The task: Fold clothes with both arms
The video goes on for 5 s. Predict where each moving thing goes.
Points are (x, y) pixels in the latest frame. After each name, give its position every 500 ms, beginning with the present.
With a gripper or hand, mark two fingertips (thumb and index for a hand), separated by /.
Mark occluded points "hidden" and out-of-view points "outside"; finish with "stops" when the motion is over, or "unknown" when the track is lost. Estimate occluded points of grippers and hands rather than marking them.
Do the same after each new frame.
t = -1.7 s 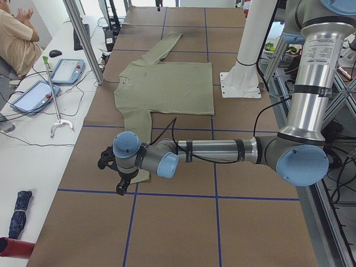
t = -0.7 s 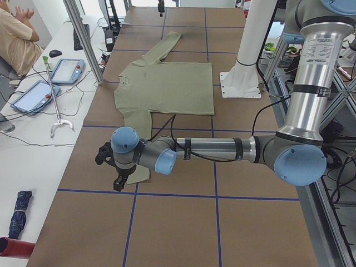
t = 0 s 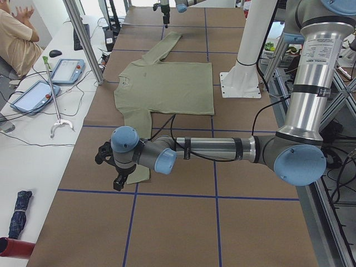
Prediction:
hand on the left: (17, 8)/(21, 7) (17, 9)/(21, 7) (18, 9)/(22, 7) (19, 11)/(22, 9) (19, 16)/(23, 14) (22, 18)/(26, 17) (26, 20)/(30, 19) (26, 20)/(30, 20) (20, 17)/(25, 17) (17, 15)/(23, 15) (17, 13)/(23, 14)
hand on the right: (26, 10)/(32, 7) (25, 10)/(30, 6) (24, 10)/(28, 6) (27, 13)/(30, 10) (40, 27)/(45, 28) (42, 31)/(47, 34) (37, 27)/(42, 29) (34, 23)/(40, 25) (30, 21)/(35, 23) (27, 19)/(33, 21) (27, 18)/(32, 20)
robot's left gripper: (121, 186)/(131, 169) (121, 184)/(131, 166) (120, 182)/(130, 164) (120, 181)/(130, 163) (120, 181)/(130, 163) (120, 180)/(130, 162) (119, 178)/(130, 161) stops
robot's right gripper: (167, 29)/(169, 25) (171, 30)/(173, 27) (172, 33)/(174, 29) (172, 35)/(174, 32) (172, 35)/(173, 33) (172, 33)/(172, 33) (170, 32)/(170, 32) (161, 35)/(161, 34) (150, 46)/(150, 46) (146, 69)/(147, 69) (151, 83)/(151, 83)

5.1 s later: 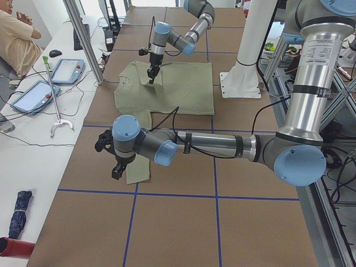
hand on the left: (17, 13)/(23, 14) (19, 15)/(24, 14) (20, 18)/(26, 14) (20, 18)/(26, 12) (19, 17)/(25, 10) (19, 16)/(25, 11) (18, 15)/(26, 12) (20, 17)/(26, 13) (22, 18)/(26, 14) (26, 21)/(30, 18) (31, 24)/(35, 22)
hand on the right: (27, 17)/(32, 20) (27, 17)/(33, 20) (28, 18)/(34, 20) (27, 15)/(32, 15) (25, 13)/(29, 10) (25, 13)/(30, 11) (26, 14)/(31, 12) (27, 16)/(32, 13) (28, 18)/(33, 15) (32, 23)/(36, 22) (36, 28)/(40, 30)
robot's left gripper: (119, 175)/(130, 158) (119, 175)/(130, 158) (119, 175)/(130, 157) (122, 172)/(133, 155) (122, 176)/(132, 159) (123, 175)/(131, 159) (125, 182)/(132, 167) (129, 184)/(135, 170) (131, 183)/(136, 172) (133, 184)/(137, 174) (136, 183)/(140, 173)
robot's right gripper: (151, 84)/(151, 83) (149, 87)/(150, 86) (147, 88)/(148, 88) (144, 90)/(149, 88) (142, 74)/(149, 72) (144, 52)/(151, 51) (148, 49)/(154, 48) stops

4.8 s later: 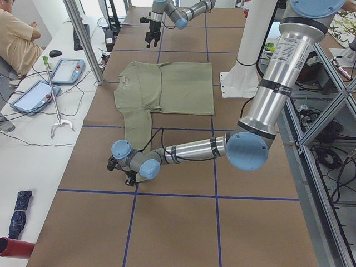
olive green long-sleeve shirt: (159, 100) (159, 100) (159, 100) (160, 99) (161, 96) (162, 92) (163, 90) stops
hand on the left: (31, 24)/(35, 22) (31, 24)/(35, 22) (32, 24)/(35, 23) outside outside outside outside (13, 12)/(16, 8) (17, 16)/(20, 12) (21, 20)/(25, 18) (26, 24)/(29, 23)
hand on the right: (35, 28)/(39, 30) (36, 28)/(41, 30) (38, 28)/(43, 30) (38, 28)/(44, 29) (37, 26)/(43, 27) (37, 24)/(42, 25) (31, 21)/(36, 22) (24, 17)/(28, 18) (29, 24)/(34, 26) (36, 32)/(41, 35) (43, 39)/(49, 43)
robot's left gripper: (135, 183)/(139, 173) (136, 183)/(140, 174) (137, 183)/(140, 175) (137, 174)/(137, 173) (135, 143)/(135, 143) (140, 97)/(140, 96) (144, 64)/(144, 63) (149, 57)/(149, 56) (152, 59)/(152, 59) (154, 60)/(154, 56) (153, 62)/(153, 52)
robot's right gripper: (148, 49)/(155, 47) (149, 48)/(155, 47) (149, 47)/(155, 46) (150, 46)/(156, 45) (149, 40)/(156, 40) (149, 32)/(155, 31) (153, 28)/(159, 27) (155, 28)/(160, 27) (155, 28)/(160, 27) (154, 28)/(160, 27) (156, 31)/(161, 30)

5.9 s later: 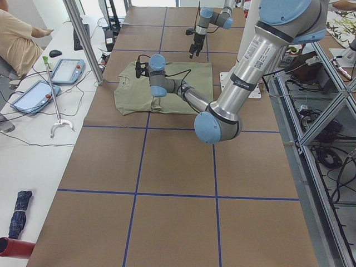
hand on the right: (47, 29)/(54, 31) (47, 30)/(54, 31) (47, 30)/(53, 31) (40, 27)/(46, 28) (34, 23)/(39, 25) (29, 21)/(34, 21) (28, 19)/(33, 19) (28, 18)/(33, 17) (27, 16)/(33, 16) stops
robot's left gripper: (151, 83)/(151, 73) (151, 83)/(151, 73) (151, 84)/(151, 73) (151, 84)/(151, 73) (151, 84)/(151, 73) (151, 84)/(151, 73) (152, 84)/(152, 74) (164, 95)/(163, 84) (184, 113)/(181, 103) (207, 117)/(202, 108) (212, 118)/(207, 111)
robot's right gripper: (190, 58)/(196, 56) (202, 64)/(208, 61) (205, 65)/(210, 62) (206, 65)/(211, 62) (207, 65)/(211, 62) (208, 66)/(213, 63) (210, 64)/(210, 64) (211, 62)/(211, 62) stops

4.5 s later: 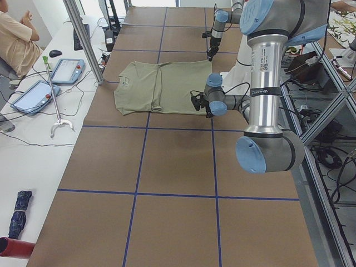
olive green long-sleeve shirt: (165, 88) (165, 88) (165, 88) (165, 88) (165, 87) (165, 86) (166, 85) (166, 85) (165, 85) (159, 87) (153, 88)
robot's left gripper: (207, 117)/(203, 108) (212, 118)/(208, 111) (214, 117)/(210, 111) (214, 115)/(212, 110) (213, 111)/(213, 111) (217, 99)/(216, 98) (223, 85)/(223, 85) (218, 81)/(218, 81) (197, 87)/(197, 87) (166, 92)/(166, 91) (148, 96)/(148, 96)
robot's right gripper: (210, 61)/(210, 61) (210, 61)/(210, 61) (210, 61)/(210, 61) (210, 61)/(210, 60) (210, 60)/(210, 60) (211, 57)/(211, 56) (214, 50)/(214, 49) (209, 45)/(209, 45) (194, 42)/(194, 42) (177, 45)/(177, 45) (164, 48)/(165, 48)

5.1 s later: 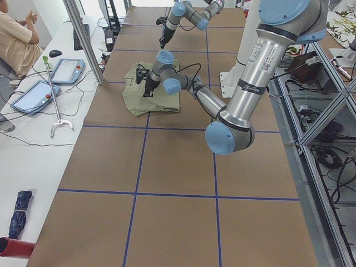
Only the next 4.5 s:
hand on the left: (26, 18)/(31, 11) outside outside outside outside outside outside (26, 25)/(29, 22) outside outside
hand on the right: (31, 16)/(36, 14) (38, 23)/(43, 23) (44, 30)/(51, 32) (44, 33)/(50, 35) (40, 32)/(45, 32) (41, 32)/(46, 33) (42, 32)/(47, 33) (39, 30)/(44, 29) (27, 21)/(29, 18) (9, 5)/(6, 2)
robot's left gripper: (145, 97)/(145, 96) (136, 101)/(136, 101) (129, 104)/(129, 104) (127, 106)/(127, 106) (127, 106)/(127, 106) (127, 109)/(127, 103) stops
robot's right gripper: (162, 48)/(163, 48) (154, 52)/(155, 52) (149, 55)/(149, 55) (146, 57)/(147, 57) (146, 59)/(146, 59) (145, 58)/(146, 57) (154, 54)/(157, 53) (170, 59)/(174, 57) (171, 63)/(175, 61) (169, 65)/(172, 64)

